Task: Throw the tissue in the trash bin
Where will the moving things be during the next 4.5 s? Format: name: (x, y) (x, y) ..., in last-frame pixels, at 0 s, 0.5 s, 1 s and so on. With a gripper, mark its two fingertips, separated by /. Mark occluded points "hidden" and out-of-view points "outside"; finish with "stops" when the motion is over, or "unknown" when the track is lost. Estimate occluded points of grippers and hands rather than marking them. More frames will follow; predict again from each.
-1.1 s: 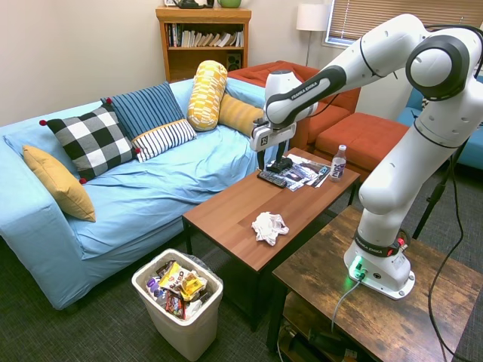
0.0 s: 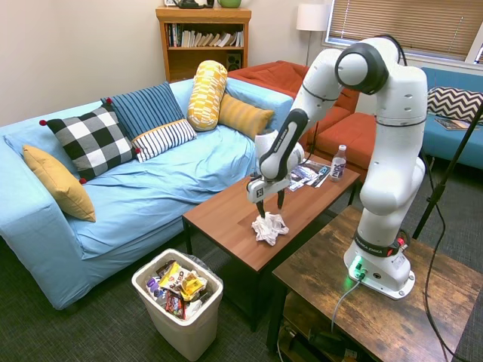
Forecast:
crumpled white tissue: (269, 228) (270, 228) (270, 228) (270, 226) (269, 225) (256, 219) (221, 234) (197, 267) (191, 276) (187, 289)
robot gripper: (263, 217)/(279, 208) (260, 228)/(276, 219) (259, 232)/(273, 223) (261, 230)/(271, 223) (262, 227)/(267, 222) (250, 220)/(254, 216) (214, 234)/(218, 230) (189, 269)/(193, 264) (184, 274)/(188, 267) (180, 275)/(187, 265)

